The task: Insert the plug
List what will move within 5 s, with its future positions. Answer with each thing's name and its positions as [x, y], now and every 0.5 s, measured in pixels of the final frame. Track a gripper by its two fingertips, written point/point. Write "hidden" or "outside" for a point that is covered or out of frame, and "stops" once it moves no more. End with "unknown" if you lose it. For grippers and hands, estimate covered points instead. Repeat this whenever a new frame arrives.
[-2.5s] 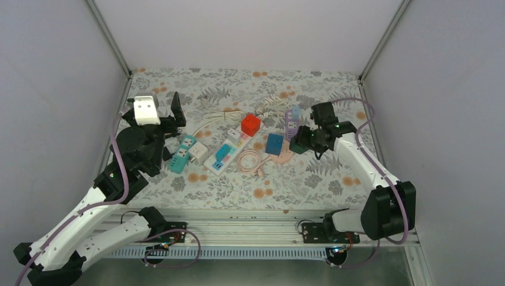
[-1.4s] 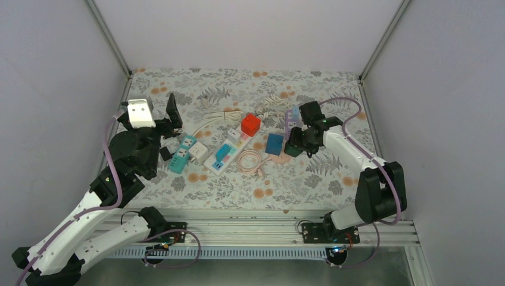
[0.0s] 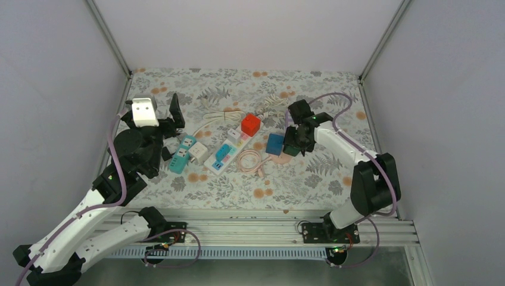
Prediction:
robot's left gripper: [140, 96]/[176, 95] [140, 96]/[176, 95] [140, 96]/[176, 95] [142, 96]/[178, 95] [145, 96]/[180, 95] [148, 96]/[183, 96] [148, 96]/[183, 96] [152, 96]/[186, 95] [156, 103]/[183, 98] [166, 139]/[182, 132] [188, 144]/[207, 143]
robot's right gripper: [287, 142]/[302, 146] [285, 143]/[300, 146] [284, 145]/[299, 148] [284, 143]/[301, 147] [289, 140]/[300, 143] [287, 143]/[291, 144] [286, 142]/[289, 143] [285, 137]/[295, 140] [273, 121]/[290, 125] [260, 123]/[275, 124] [257, 128]/[273, 129]

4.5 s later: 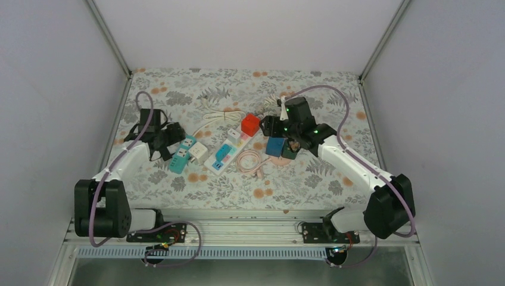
white cube adapter: [198, 152] [198, 152] [200, 154] hidden [234, 111] [237, 107] [240, 105] [242, 104] [254, 88] [259, 83] [261, 85]
robot's left gripper: [168, 138]/[184, 131] [189, 144]/[208, 144] [192, 151]/[211, 154] [192, 140]/[206, 142] [220, 108]/[232, 115] [233, 101]/[241, 116] [236, 99]/[244, 115] [236, 100]/[244, 117] [204, 85]/[230, 101] [147, 99]/[178, 99] [148, 111]/[178, 110]
robot's right gripper: [260, 124]/[275, 124] [257, 128]/[273, 129] [257, 130]/[273, 130] [257, 128]/[272, 129] [254, 119]/[271, 115] [249, 105]/[263, 98] [237, 114]/[253, 111] [233, 111]/[242, 110] [246, 89]/[258, 86] [261, 85]/[272, 81] [263, 89]/[273, 83]

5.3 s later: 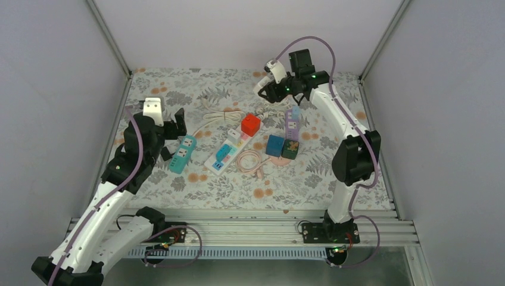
white cube adapter: [262, 86] [258, 103] [255, 113] [253, 114] stops
robot's left gripper: [152, 109]/[182, 109] [153, 110]/[183, 109] [154, 110]/[184, 109] [156, 110]/[185, 110] [156, 110]/[185, 110] [157, 111]/[186, 112] [157, 112]/[186, 112] [157, 112]/[186, 112] [158, 112]/[187, 112] [159, 112]/[188, 113] [154, 126]/[180, 120]
robot's right gripper: [259, 94]/[269, 86] [252, 114]/[261, 106] [254, 120]/[262, 112] [251, 120]/[259, 111] [252, 121]/[260, 112] [251, 121]/[259, 113] [250, 122]/[259, 114] [248, 121]/[258, 113] [249, 126]/[258, 117] [248, 123]/[257, 114] [246, 104]/[263, 91]

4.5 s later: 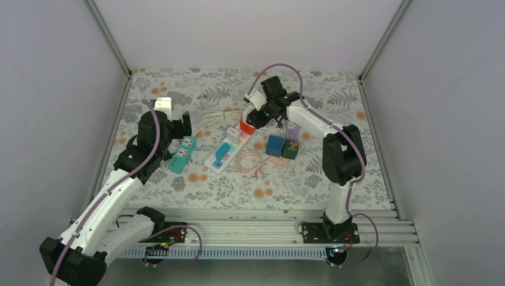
black plug with cord: [166, 153] [166, 153] [166, 153] [167, 153] [170, 139] [173, 121] [191, 102] [198, 97] [199, 92] [200, 86] [198, 81]
robot's left gripper: [159, 112]/[188, 113] [153, 128]/[178, 121] [149, 157]/[165, 148] [158, 158]/[169, 151] [159, 158]/[166, 154] [169, 123]/[177, 121] [188, 97]/[197, 101] [197, 94]/[205, 101] [190, 89]/[210, 104] [172, 85]/[192, 98] [178, 86]/[186, 96]
robot's right gripper: [248, 122]/[257, 113] [246, 102]/[264, 89] [241, 97]/[256, 90] [227, 103]/[239, 96] [223, 108]/[234, 102] [218, 112]/[228, 107] [201, 95]/[213, 90] [196, 96]/[207, 92] [200, 97]/[204, 95] [201, 83]/[203, 79] [200, 80]/[200, 76]

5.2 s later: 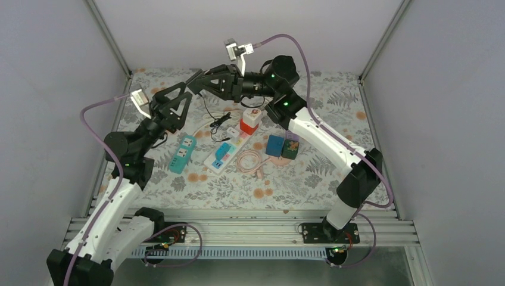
black plug with cord: [196, 81] [190, 84] [190, 85] [183, 86] [176, 125] [186, 129] [189, 134] stops
robot's left gripper: [184, 84]/[190, 94] [186, 86]/[188, 92] [185, 87]/[186, 92] [176, 86]/[183, 89] [173, 118]/[180, 120] [181, 128]/[187, 130] [186, 136]/[192, 137] [186, 137]/[192, 138] [186, 138]/[192, 139] [189, 134]/[195, 135] [183, 130]/[205, 134]
robot's right gripper: [196, 82]/[196, 78] [188, 87]/[187, 84] [188, 86]/[186, 83] [215, 84]/[224, 75] [234, 89]/[251, 83] [246, 92]/[267, 87] [247, 92]/[268, 87] [247, 93]/[268, 89] [247, 94]/[268, 90] [251, 94]/[273, 91] [263, 92]/[286, 91]

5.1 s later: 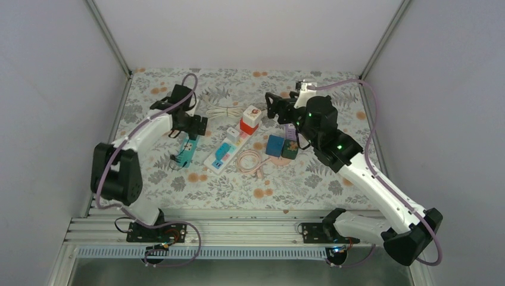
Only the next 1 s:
robot's left gripper: [182, 125]/[205, 128] [136, 104]/[167, 102] [95, 126]/[129, 117]
robot's right gripper: [267, 94]/[291, 93] [316, 111]/[346, 118] [368, 125]/[394, 141]

